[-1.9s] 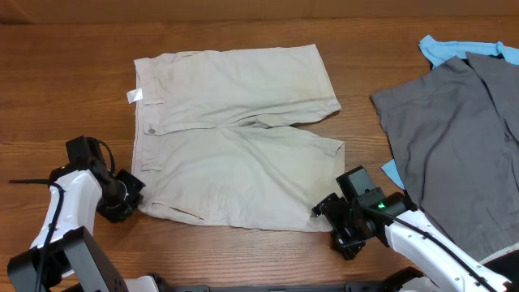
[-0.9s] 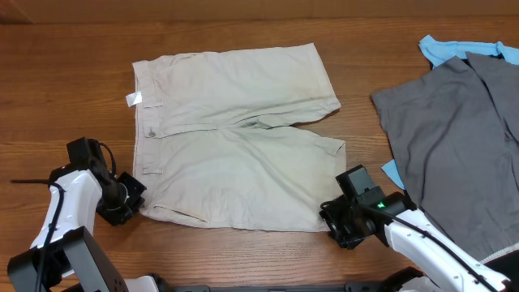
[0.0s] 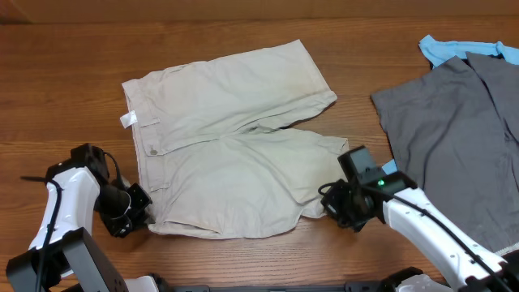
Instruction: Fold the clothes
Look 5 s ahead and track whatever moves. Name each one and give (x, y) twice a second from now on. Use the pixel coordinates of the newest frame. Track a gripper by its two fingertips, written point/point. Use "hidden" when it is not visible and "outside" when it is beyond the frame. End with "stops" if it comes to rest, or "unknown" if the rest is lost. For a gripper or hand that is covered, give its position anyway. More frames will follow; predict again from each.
beige shorts: (232, 143) (230, 129) (238, 112) (234, 109) (232, 101) (232, 100) (232, 99) (231, 98) stops
robot's left gripper: (152, 223)/(152, 223) (145, 198)/(145, 198) (136, 176)/(136, 176) (120, 136)/(121, 136) (128, 110)/(128, 110) (126, 105)/(128, 103) (126, 105)/(127, 105) (124, 107)/(125, 106) (122, 110)/(122, 110) (118, 114)/(122, 109) (100, 128)/(122, 99)
robot's right gripper: (328, 213)/(328, 213) (363, 157)/(363, 157) (371, 104)/(371, 104) (333, 56)/(334, 56) (322, 42)/(322, 42) (320, 42)/(320, 42) (318, 37)/(318, 37) (316, 38)/(317, 38) (309, 32)/(310, 32) (307, 28)/(313, 29) (319, 43)/(351, 51)

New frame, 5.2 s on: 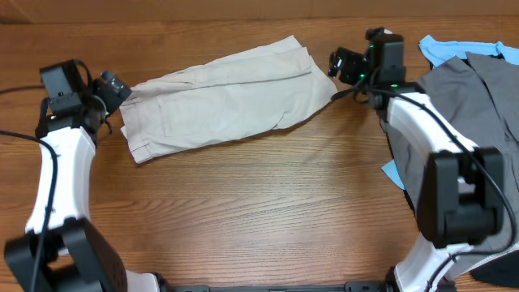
beige shorts: (227, 100) (227, 100) (238, 111) (250, 123) (257, 130) (260, 130) (263, 130) stops
robot's left gripper: (96, 110)/(123, 82) (148, 128)/(180, 109) (149, 137)/(180, 118) (148, 151)/(181, 133) (154, 131)/(185, 114) (167, 118)/(191, 106) (168, 118)/(195, 104) (168, 121)/(196, 108) (168, 121)/(196, 108) (168, 122)/(196, 108) (159, 123)/(190, 107)
robot's right gripper: (331, 61)/(362, 71) (301, 102)/(328, 113) (312, 119)/(312, 120) (341, 158)/(342, 159) (361, 152)/(366, 156) (360, 112)/(375, 123) (348, 109)/(364, 117) (346, 110)/(346, 110) (347, 65)/(347, 65) (346, 72)/(361, 80) (360, 89)/(377, 100)

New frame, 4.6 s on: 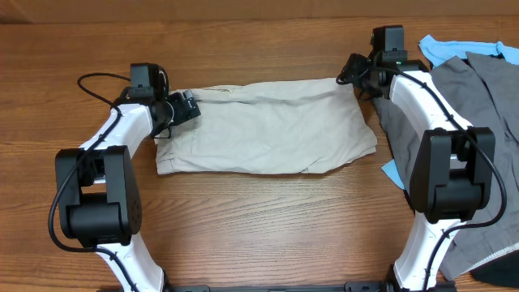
beige shorts: (266, 128) (266, 128) (266, 128) (267, 128) (261, 128) (235, 130) (228, 142) (241, 141) (255, 141) (271, 143) (277, 147)
robot's left gripper: (167, 122)/(197, 107) (154, 119)/(186, 103) (143, 145)/(174, 126) (165, 138)/(189, 122) (183, 141)/(184, 140) (156, 128)/(157, 127) (179, 107)/(180, 106) (188, 113)/(189, 112) (210, 113)/(212, 112) (255, 121)/(258, 120) (278, 130)/(292, 126)
robot's right gripper: (344, 71)/(363, 81) (352, 91)/(369, 101) (295, 118)/(314, 120) (277, 132)/(295, 131) (282, 131)/(291, 131) (247, 158)/(251, 157) (210, 183)/(214, 182) (296, 135)/(307, 136) (318, 160)/(328, 161) stops

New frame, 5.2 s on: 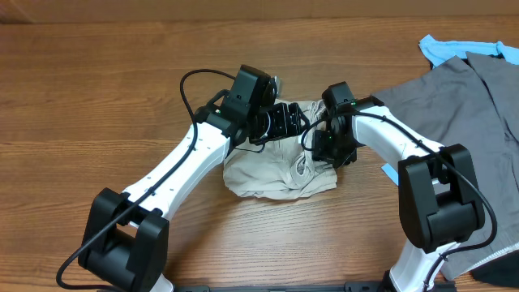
beige shorts: (280, 149) (280, 149) (280, 149) (289, 162) (289, 163) (287, 163) (286, 163) (287, 166) (188, 159) (65, 149) (58, 155)
robot's left gripper: (281, 130)/(307, 122) (233, 92)/(259, 86) (231, 118)/(256, 112) (220, 173)/(247, 165) (221, 127)/(257, 120) (243, 109)/(273, 114) (258, 119)/(286, 124) (275, 133)/(276, 133) (204, 115)/(205, 114) (28, 160)/(28, 159) (8, 188)/(4, 153)
robot's right gripper: (314, 161)/(329, 163) (330, 125)/(349, 129) (293, 169)/(313, 168) (324, 151)/(347, 153) (336, 133)/(357, 136) (325, 160)/(349, 166) (320, 176)/(344, 183) (329, 175)/(351, 181) (355, 153)/(380, 161) stops

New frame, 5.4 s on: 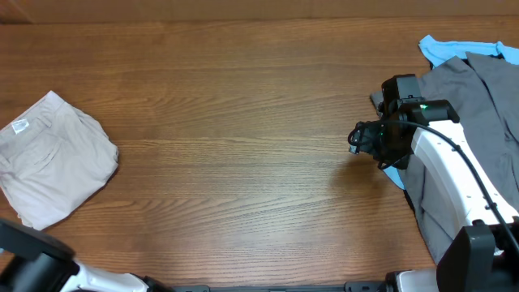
beige shorts: (53, 159) (53, 159) (53, 159) (40, 147) (29, 140) (31, 140) (33, 140) (34, 140) (34, 140) (41, 117) (50, 111)
robot's left gripper: outside (81, 186)/(117, 160) (83, 205)/(110, 180) (87, 168)/(101, 155) (86, 120)/(101, 107) (79, 128)/(109, 105) (32, 158)/(39, 149) (16, 156)/(18, 153) (48, 168)/(48, 168) (72, 135)/(72, 134) (86, 135)/(86, 135)

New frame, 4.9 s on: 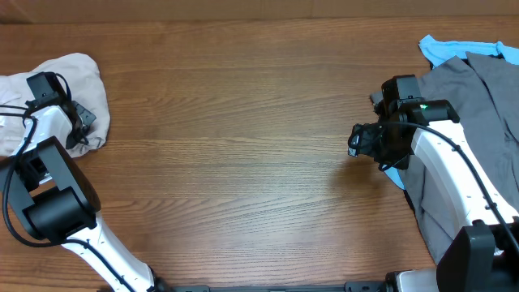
beige shorts: (49, 109) (53, 116) (54, 121) (54, 126) stops
robot's left gripper: (83, 133)/(83, 133) (86, 146)/(87, 146) (75, 156)/(76, 155) (60, 164)/(80, 143) (102, 121)/(135, 98) (164, 159)/(204, 149) (162, 179)/(206, 169) (130, 185)/(180, 176) (98, 173)/(150, 158) (97, 176)/(150, 163) (97, 180)/(150, 169)
robot's right gripper: (350, 151)/(381, 159) (350, 151)/(382, 159) (349, 150)/(382, 159) (346, 147)/(384, 157) (341, 105)/(376, 113) (343, 156)/(379, 166) (354, 174)/(394, 185) (400, 179)/(450, 182) (434, 139)/(488, 155) (426, 155)/(480, 170) (417, 174)/(470, 188)

